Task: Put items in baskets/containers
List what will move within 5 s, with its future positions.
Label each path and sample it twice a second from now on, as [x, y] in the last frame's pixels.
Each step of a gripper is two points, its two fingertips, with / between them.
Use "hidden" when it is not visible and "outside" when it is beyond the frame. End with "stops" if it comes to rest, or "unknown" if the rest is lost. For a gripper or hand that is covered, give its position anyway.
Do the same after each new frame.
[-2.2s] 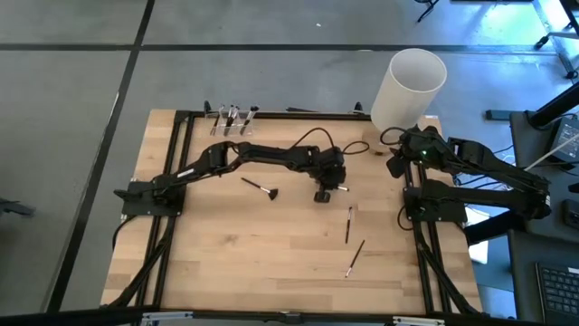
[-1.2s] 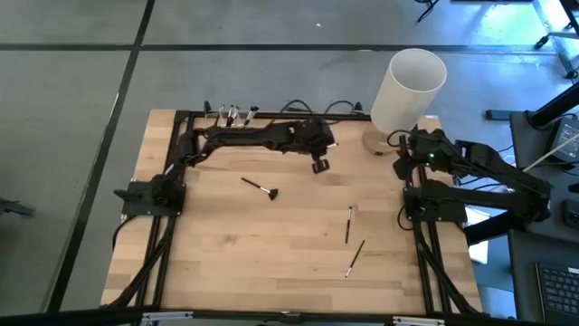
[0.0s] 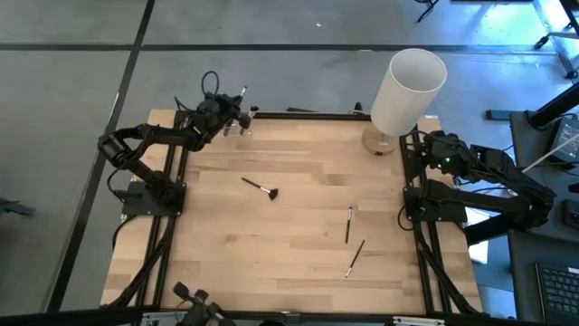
small black makeup brush: [237, 103] [235, 107] [233, 112] [231, 121] stops
thin black makeup brush: [348, 225] [348, 225] [348, 225] [348, 225] [348, 225] [348, 225] [348, 225] [348, 225] [346, 224] [342, 224] [336, 224]
robot's left gripper: [241, 96]/[243, 97] [233, 101]/[234, 102] [236, 103]/[238, 104] [232, 104]/[236, 106] [251, 109]/[257, 115] [312, 156]/[316, 162] [345, 197]/[349, 202] [352, 203]/[357, 207] [353, 209]/[358, 214] [345, 211]/[350, 217] [340, 211]/[342, 217]

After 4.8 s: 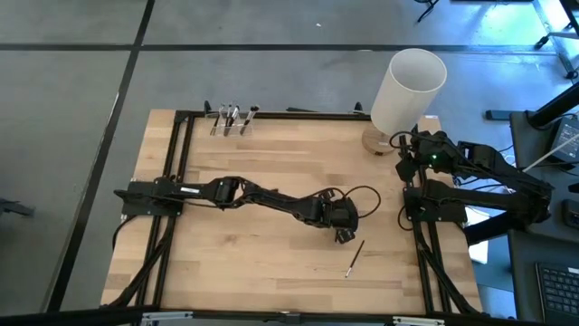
thin black makeup brush: [338, 224] [334, 224] [333, 224] [329, 222] [320, 217] hidden hidden hidden hidden hidden hidden
robot's left gripper: [343, 212]/[346, 218] [341, 207]/[344, 213] [335, 208]/[339, 214] [331, 211]/[336, 217] [319, 209]/[320, 210] [318, 184]/[318, 185] [301, 157]/[302, 158] [297, 166]/[297, 167] [295, 169]/[296, 170] [276, 159]/[277, 160] [255, 128]/[256, 129]

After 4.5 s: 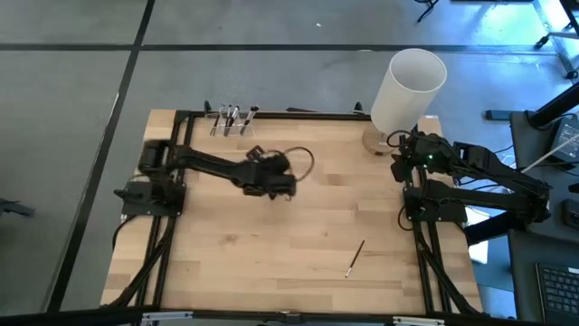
robot's left gripper: [277, 160]/[278, 161] [256, 131]/[257, 132] [239, 105]/[240, 105] [234, 101]/[235, 102] [231, 106]/[232, 106] [232, 107]/[233, 108] [230, 107]/[234, 109] [257, 123]/[261, 128] [263, 181]/[263, 186] [265, 178]/[264, 183] [265, 189]/[264, 193]

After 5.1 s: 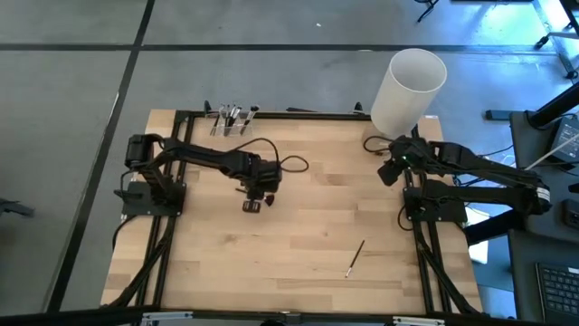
black fan brush: [256, 195] [258, 192] [258, 176] [253, 111] [225, 101] [221, 108] [218, 111] hidden [216, 118] stops
robot's left gripper: [264, 191]/[263, 195] [256, 194]/[255, 198] [265, 186]/[265, 186] [258, 112]/[259, 113] [227, 97]/[228, 98] [221, 105]/[223, 105] [218, 108]/[219, 109] [227, 109]/[235, 113] [290, 152]/[291, 161] [333, 213]/[328, 219] [318, 182]/[317, 189]
robot's right gripper: [385, 162]/[392, 156] [384, 163]/[391, 157] [384, 163]/[391, 157] [384, 163]/[391, 157] [384, 162]/[391, 156] [384, 162]/[391, 156] [384, 162]/[391, 156] [384, 162]/[391, 156] [384, 162]/[391, 156] [384, 162]/[391, 157] [379, 189]/[383, 182]

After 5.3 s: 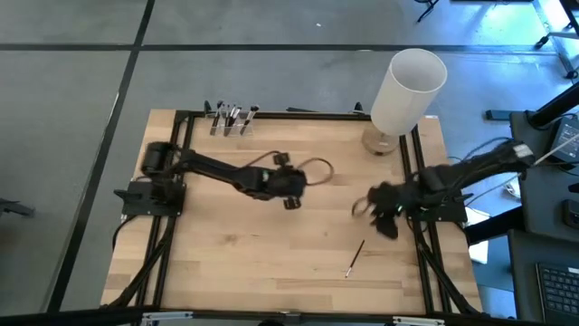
thin silver-tipped makeup brush: [355, 259] [355, 259] [356, 261] [353, 261] [325, 234] [287, 210] [273, 235] [271, 255] [267, 252] [269, 235] [275, 217]
robot's left gripper: [301, 173]/[302, 179] [267, 158]/[271, 161] [267, 161]/[270, 164] [267, 163]/[270, 166] [270, 164]/[273, 168] [276, 167]/[279, 171] [263, 157]/[268, 162] [239, 150]/[244, 154] stops
robot's right gripper: [374, 220]/[376, 212] [368, 254]/[365, 244] [361, 261]/[354, 253] [356, 255]/[355, 254] [327, 217]/[327, 217] [312, 192]/[313, 192] [292, 203]/[292, 203] [274, 259]/[269, 248] [278, 242]/[276, 237] [281, 231]/[281, 231] [290, 213]/[290, 212]

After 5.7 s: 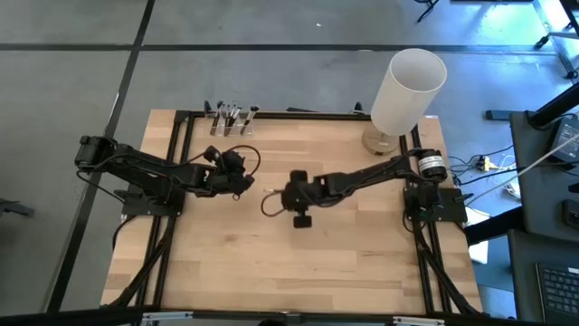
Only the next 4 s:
thin silver-tipped makeup brush: [283, 192] [287, 177] stops
robot's left gripper: [240, 153]/[245, 157] [238, 150]/[243, 154] [238, 150]/[243, 154] [238, 150]/[243, 154] [235, 153]/[241, 156] [267, 163]/[270, 169] [283, 171]/[283, 177] [270, 166]/[269, 172] [271, 169]/[270, 174]
robot's right gripper: [289, 204]/[289, 202] [279, 176]/[280, 166] [288, 176]/[288, 173] [289, 174]/[289, 173] [294, 146]/[295, 146] [323, 156]/[324, 155] [340, 148]/[340, 148] stops

